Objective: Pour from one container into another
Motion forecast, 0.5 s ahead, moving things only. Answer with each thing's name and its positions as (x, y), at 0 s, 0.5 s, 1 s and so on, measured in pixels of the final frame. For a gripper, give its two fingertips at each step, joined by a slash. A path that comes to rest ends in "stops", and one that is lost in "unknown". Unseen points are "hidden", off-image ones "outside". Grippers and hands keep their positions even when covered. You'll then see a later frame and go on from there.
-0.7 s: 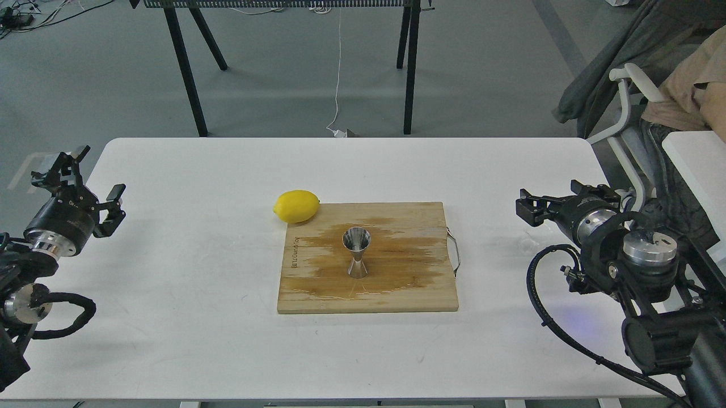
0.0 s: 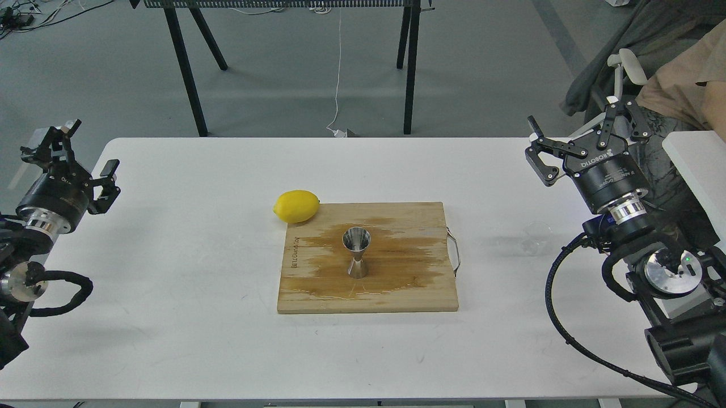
robot's right gripper: (595, 87)/(536, 114) (600, 112)/(543, 136)

